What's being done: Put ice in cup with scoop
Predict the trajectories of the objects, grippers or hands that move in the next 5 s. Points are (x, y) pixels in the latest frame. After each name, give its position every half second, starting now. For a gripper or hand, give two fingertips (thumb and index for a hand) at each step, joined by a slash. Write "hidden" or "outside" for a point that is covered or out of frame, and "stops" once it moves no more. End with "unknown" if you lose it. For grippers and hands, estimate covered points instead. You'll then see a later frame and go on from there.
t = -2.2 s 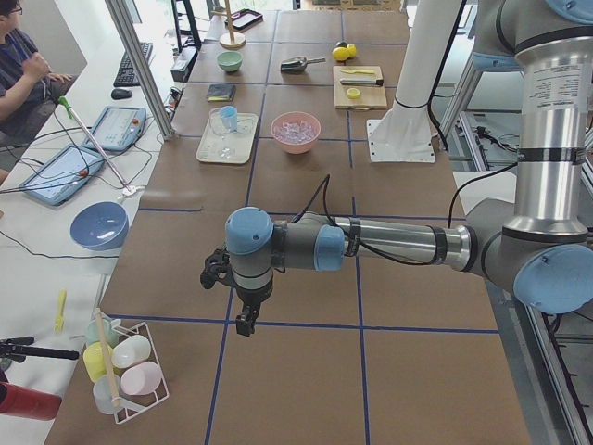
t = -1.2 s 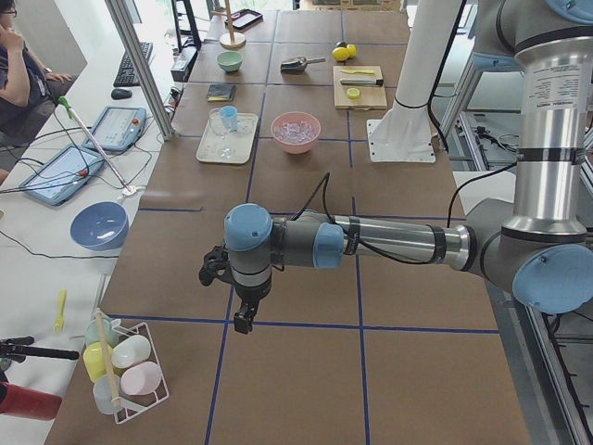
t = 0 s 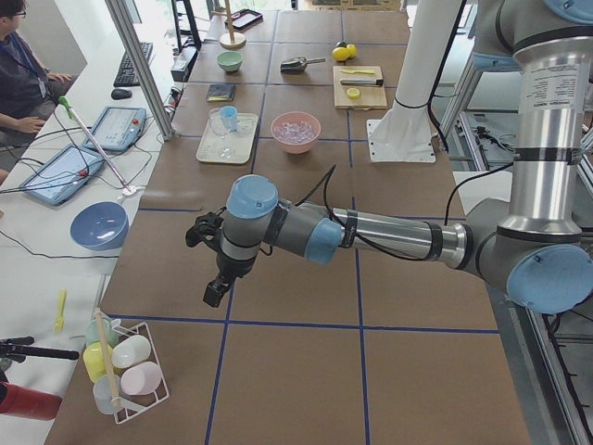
robot's left gripper: (215, 302)/(238, 276) (215, 269)/(240, 246) (221, 223)/(248, 210) (237, 186)/(263, 178) (263, 160)/(286, 155) (281, 155)/(303, 154) (289, 163)/(311, 164) (291, 157)/(312, 158) stops
robot's right gripper: (296, 11)/(296, 4) (295, 12)/(294, 5) (295, 15)/(292, 8) (295, 15)/(292, 8) (294, 15)/(292, 8) (294, 16)/(291, 9) (294, 16)/(291, 9) (295, 16)/(291, 9) (295, 16)/(291, 9) (295, 16)/(293, 9) (306, 30)/(305, 23)

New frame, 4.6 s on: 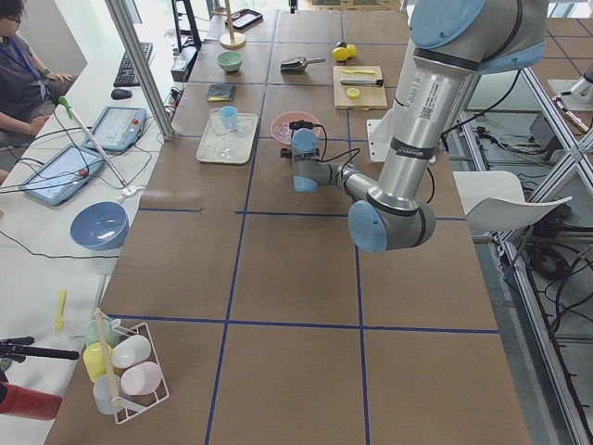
hand on the left: (43, 117)/(49, 119) (42, 116)/(48, 118) (34, 119)/(41, 122) (22, 124)/(28, 129) (14, 110)/(18, 115) (8, 85)/(8, 92) outside outside outside outside outside
hand on the right: (63, 81)/(72, 78) (60, 81)/(69, 79) (51, 84)/(60, 82) (39, 89)/(48, 87) (32, 75)/(40, 75) (27, 54)/(32, 56) outside outside outside outside outside
robot's right gripper: (295, 17)/(294, 10) (308, 33)/(307, 26) (320, 47)/(319, 40) (323, 60)/(321, 52) (326, 65)/(325, 57) (327, 68)/(326, 61) (329, 70)/(327, 65) (327, 69)/(326, 64) (325, 68)/(324, 63) stops

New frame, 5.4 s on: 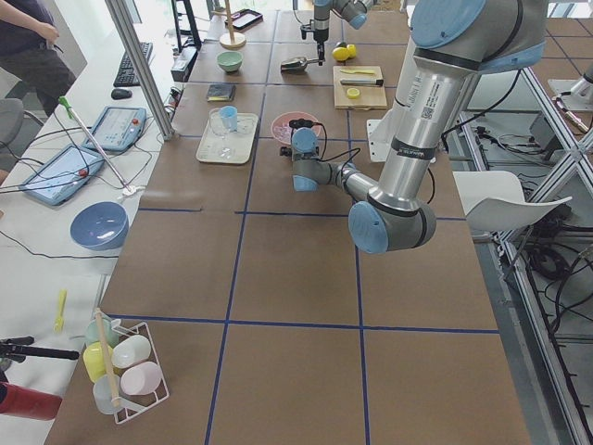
metal scoop: (297, 64) (297, 63) (296, 63) (294, 60) (292, 57) (290, 55) (287, 66) (297, 75) (301, 83) (303, 90) (306, 96)
robot's right gripper: (322, 68)/(321, 64) (323, 69)/(322, 65) (321, 66)/(321, 64) (319, 60)/(318, 59) (316, 55)/(315, 54) (315, 54)/(313, 52) (314, 59)/(311, 58) (323, 64)/(320, 62) (326, 63)/(323, 61) (327, 65)/(323, 63) (327, 72)/(323, 70)

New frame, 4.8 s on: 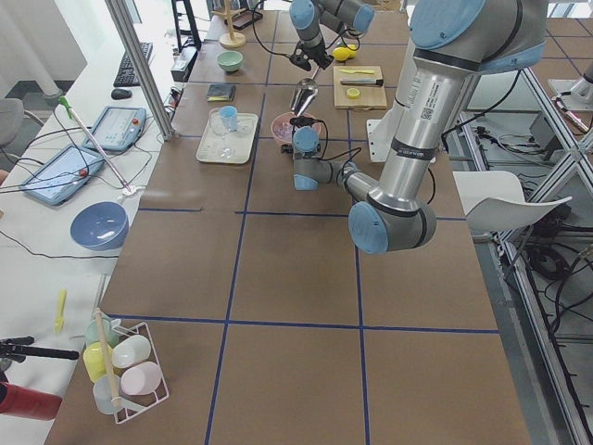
metal scoop: (305, 95) (309, 98) (311, 102) (310, 107) (310, 111) (308, 112) (305, 113) (304, 112) (303, 109) (298, 102) (288, 90)
robot's right gripper: (326, 70)/(322, 68) (330, 73)/(326, 71) (332, 74)/(327, 72) (333, 77)/(329, 75) (330, 86)/(325, 84) (323, 96)/(319, 94) (320, 100)/(317, 99) (322, 97)/(318, 95) (321, 99)/(317, 98) (322, 95)/(318, 93) (316, 84)/(313, 82)

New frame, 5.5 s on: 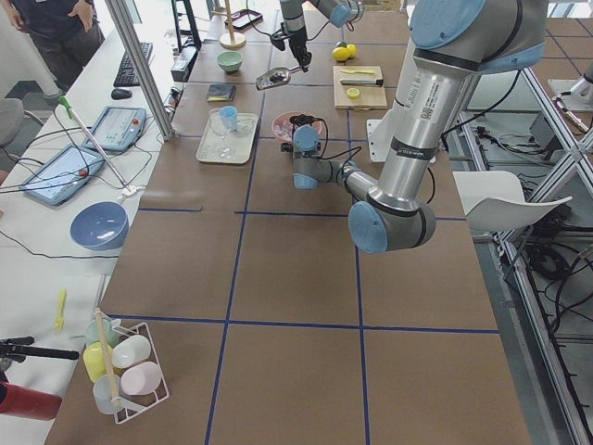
metal scoop: (276, 77) (268, 78) (259, 79) (252, 82) (247, 88) (242, 93) (243, 90) stops
hand on the left: (21, 20)/(21, 28) (28, 22)/(28, 29) (35, 23)/(35, 31) (41, 24)/(42, 32) (46, 25)/(47, 33) (51, 26)/(53, 33) stops
hand on the right: (73, 14)/(86, 30) (74, 10)/(84, 22) (74, 6)/(82, 15) outside outside outside outside outside outside outside (87, 3)/(92, 7)
robot's right gripper: (307, 73)/(305, 71) (297, 73)/(295, 70) (292, 74)/(290, 71) (281, 79)/(280, 77) (278, 84)/(277, 81) (274, 87)/(273, 84) (276, 79)/(275, 76) (277, 76)/(276, 72) (277, 72)/(275, 69) stops

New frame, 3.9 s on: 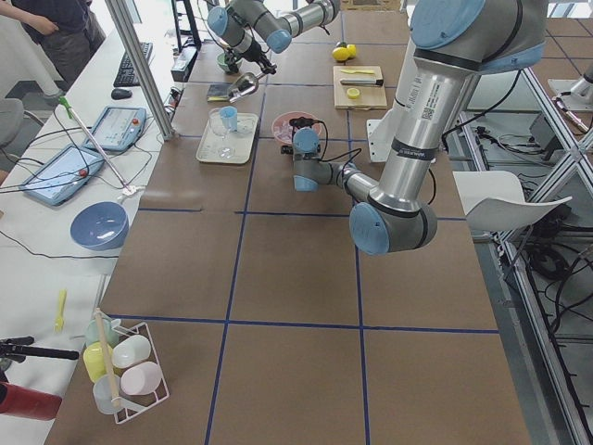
metal scoop: (245, 86) (243, 86) (242, 86) (242, 85) (244, 84) (245, 82) (255, 70) (265, 58) (271, 52) stops
hand on the left: (54, 25)/(56, 32) (54, 25)/(56, 31) (54, 24)/(56, 31) (54, 24)/(56, 31) (54, 25)/(56, 31) (54, 25)/(56, 32) (54, 25)/(56, 32) (54, 26)/(57, 32) (50, 26)/(53, 33) (41, 25)/(44, 33) (38, 25)/(42, 34)
robot's left gripper: (288, 151)/(310, 151) (288, 151)/(310, 151) (289, 151)/(310, 151) (289, 152)/(310, 152) (289, 151)/(310, 151) (288, 151)/(310, 151) (282, 152)/(304, 151) (261, 162)/(283, 160) (236, 168)/(259, 164) (205, 195)/(230, 189) (194, 252)/(216, 234)
robot's right gripper: (277, 73)/(275, 70) (277, 70)/(275, 67) (275, 71)/(274, 68) (275, 72)/(273, 69) (274, 72)/(273, 69) (277, 70)/(275, 66) (287, 59)/(285, 56) (299, 51)/(298, 49) (304, 49)/(302, 46) stops

